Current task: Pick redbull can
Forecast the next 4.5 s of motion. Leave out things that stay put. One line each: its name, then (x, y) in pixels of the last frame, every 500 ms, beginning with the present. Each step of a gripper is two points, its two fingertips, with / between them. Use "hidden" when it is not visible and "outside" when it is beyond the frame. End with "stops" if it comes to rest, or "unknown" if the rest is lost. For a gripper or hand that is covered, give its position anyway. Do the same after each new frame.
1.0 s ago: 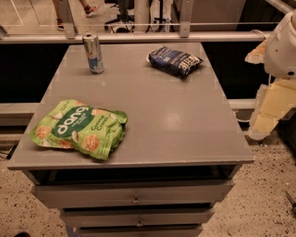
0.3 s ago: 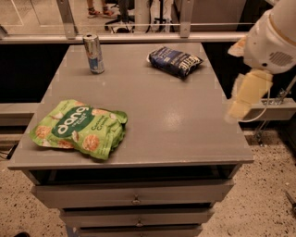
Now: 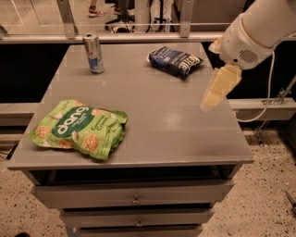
silver and blue Red Bull can: (93, 54) (93, 54) (93, 54) (93, 54) (93, 54) (93, 54) (93, 54) (93, 54) (92, 54) (93, 48)
robot gripper: (205, 108)/(210, 48) (188, 103)/(197, 48) (169, 97)/(182, 48) (148, 90)/(165, 46) (125, 81)/(148, 44) (106, 76)/(131, 45) (94, 73)/(118, 48) (86, 72)/(107, 52) (85, 65)/(97, 54) (88, 59)/(100, 49)

